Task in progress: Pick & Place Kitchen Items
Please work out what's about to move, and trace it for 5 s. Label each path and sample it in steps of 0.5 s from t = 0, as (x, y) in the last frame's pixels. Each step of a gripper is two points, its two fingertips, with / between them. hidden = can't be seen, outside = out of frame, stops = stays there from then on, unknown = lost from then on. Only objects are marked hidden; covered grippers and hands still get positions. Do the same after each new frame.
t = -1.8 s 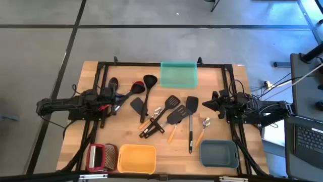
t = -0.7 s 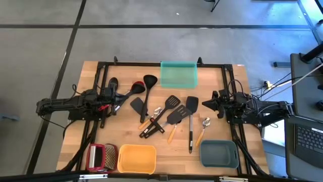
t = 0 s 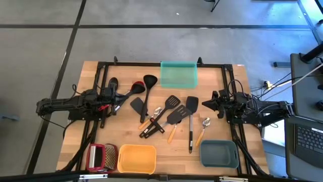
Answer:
robot's left gripper: (129, 97)/(129, 97) (129, 97)/(129, 97) (127, 88)/(127, 88) (107, 68)/(107, 68) (108, 68)/(108, 68) (116, 75)/(116, 75) (128, 73)/(128, 73) (137, 67)/(137, 67) (147, 83)/(147, 83) (121, 99)/(121, 99) (116, 110)/(116, 110)
robot's right gripper: (202, 104)/(202, 104) (202, 104)/(202, 104) (206, 94)/(206, 94) (216, 81)/(216, 81) (215, 81)/(215, 81) (215, 81)/(215, 81) stops

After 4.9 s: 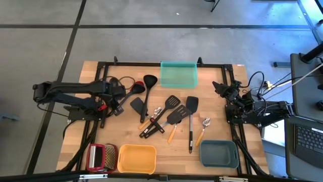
black ladle with labeled handle: (128, 99) (128, 99) (128, 99) (128, 99) (127, 99) (125, 99) (128, 95) (141, 92) (153, 104) (161, 108) (163, 106)
robot's left gripper: (116, 109)/(116, 109) (117, 110)/(117, 110) (117, 107)/(119, 109) (117, 105)/(120, 108) (118, 106)/(121, 109) (116, 106)/(116, 106) (122, 106)/(123, 106) (141, 105)/(142, 105) (149, 121)/(149, 121) (157, 124)/(157, 124) (159, 123)/(159, 123)
robot's right gripper: (213, 82)/(213, 82) (212, 82)/(212, 82) (212, 82)/(212, 82) (212, 82)/(212, 82) (212, 83)/(212, 83) (212, 83)/(212, 83) (212, 83)/(212, 83) (211, 87)/(211, 87) (219, 91)/(219, 91) (221, 103)/(221, 103) (215, 142)/(215, 142)

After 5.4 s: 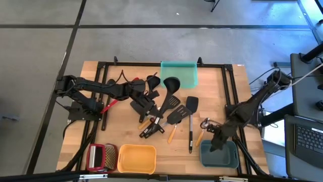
black ladle with labeled handle: (165, 102) (166, 97) (167, 97) (166, 98) (164, 105) (170, 118) (184, 131) (193, 139) (200, 140) (200, 141) (202, 137)
dark gray-blue bin: (219, 154) (217, 156) (215, 156) (207, 154) stops
robot's left gripper: (163, 117)/(163, 117) (165, 114)/(165, 114) (166, 113)/(166, 113) (165, 113)/(165, 113) (155, 121)/(155, 121) (163, 134)/(163, 134) (171, 143)/(171, 143) (182, 152)/(183, 152) (188, 153)/(188, 153) (187, 155)/(188, 155) (190, 148)/(191, 148)
robot's right gripper: (210, 151)/(210, 151) (205, 149)/(205, 149) (198, 147)/(198, 147) (191, 149)/(191, 149) (203, 140)/(203, 140) (216, 134)/(216, 134) (235, 137)/(235, 136) (240, 128)/(240, 128) (239, 126)/(239, 126) (226, 117)/(226, 116) (213, 128)/(210, 119)

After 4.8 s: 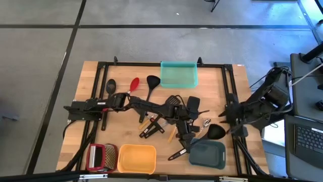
black ladle with labeled handle: (200, 141) (205, 130) (208, 125) (208, 127) (208, 128) (208, 131) (205, 140) (201, 149) (198, 156) (200, 154) (202, 153)
robot's left gripper: (188, 152)/(189, 152) (194, 142)/(195, 142) (198, 140)/(199, 140) (197, 140)/(198, 140) (197, 138)/(198, 138) (200, 130)/(201, 130) (206, 103)/(207, 102) (203, 101)/(202, 101) (196, 124)/(194, 125) (196, 130)/(194, 131) (196, 130)/(193, 132)
robot's right gripper: (220, 123)/(218, 117) (208, 133)/(204, 124) (206, 131)/(202, 123) (206, 130)/(204, 125) (207, 129)/(206, 126) (208, 131)/(207, 128) (204, 137)/(205, 135) (195, 155)/(195, 153) (189, 156)/(190, 154) (192, 153)/(193, 151) (197, 154)/(198, 152)

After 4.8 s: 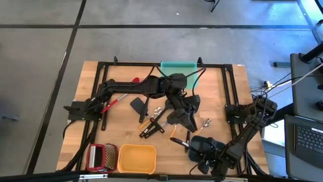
robot's left gripper: (196, 130)/(193, 132) (196, 130)/(193, 132) (196, 130)/(193, 132) (195, 131)/(192, 133) (195, 131)/(192, 132) (193, 128)/(190, 129) (180, 135)/(178, 137) (183, 117)/(182, 121) (178, 117)/(178, 120) (163, 121)/(165, 123) (156, 136)/(156, 136)
robot's right gripper: (195, 154)/(196, 152) (198, 154)/(199, 152) (200, 156)/(201, 153) (201, 158)/(203, 154) (204, 154)/(206, 150) (204, 148)/(206, 144) (202, 135)/(204, 132) (199, 129)/(201, 125) (200, 118)/(201, 114) (202, 115)/(202, 110) (202, 114)/(202, 110)

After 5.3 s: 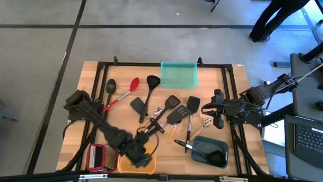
yellow bin: (137, 159) (137, 159) (137, 159) (142, 157) stops
robot's left gripper: (145, 152)/(145, 152) (152, 155)/(152, 155) (153, 153)/(153, 153) (159, 146)/(159, 146) (158, 129)/(158, 129) (149, 118)/(149, 118) (145, 107)/(145, 107) (139, 96)/(139, 96) (139, 92)/(139, 92) (138, 94)/(138, 94) (145, 97)/(147, 99)
robot's right gripper: (202, 113)/(203, 108) (202, 111)/(203, 107) (202, 112)/(203, 108) (202, 112)/(202, 108) (202, 113)/(202, 108) (202, 112)/(202, 108) (199, 108)/(200, 103) (193, 93)/(195, 89) (188, 92)/(190, 89) (188, 90)/(190, 87) (188, 89)/(190, 86)

